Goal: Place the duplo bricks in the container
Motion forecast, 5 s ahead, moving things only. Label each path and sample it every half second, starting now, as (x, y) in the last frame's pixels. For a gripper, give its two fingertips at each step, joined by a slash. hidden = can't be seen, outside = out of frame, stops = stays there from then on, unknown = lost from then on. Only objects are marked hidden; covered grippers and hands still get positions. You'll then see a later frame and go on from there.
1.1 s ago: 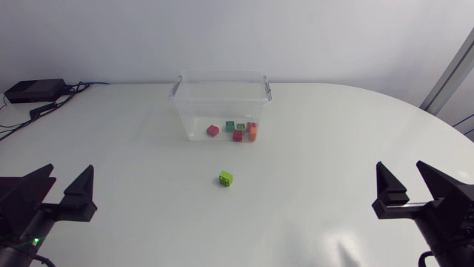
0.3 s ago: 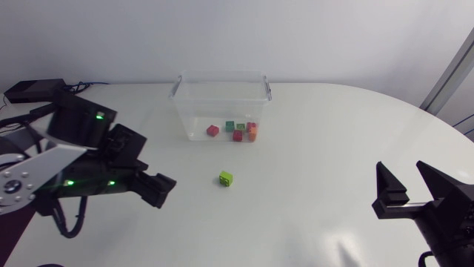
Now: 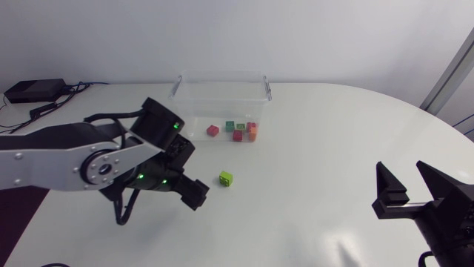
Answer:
lime green duplo brick: (226, 179) hidden (226, 179) (226, 179) (226, 179) (225, 179) (216, 144) (207, 110) (202, 128) (199, 135) (199, 135)
robot's left gripper: (176, 177)/(203, 197) (207, 167)/(231, 185) (215, 169)/(238, 185) (212, 171)/(234, 185) (219, 177)/(230, 185) (219, 177)/(227, 183) (203, 119)/(214, 123) (182, 66)/(209, 73) (151, 69)/(185, 76) (94, 103)/(131, 110) (65, 144)/(105, 148)

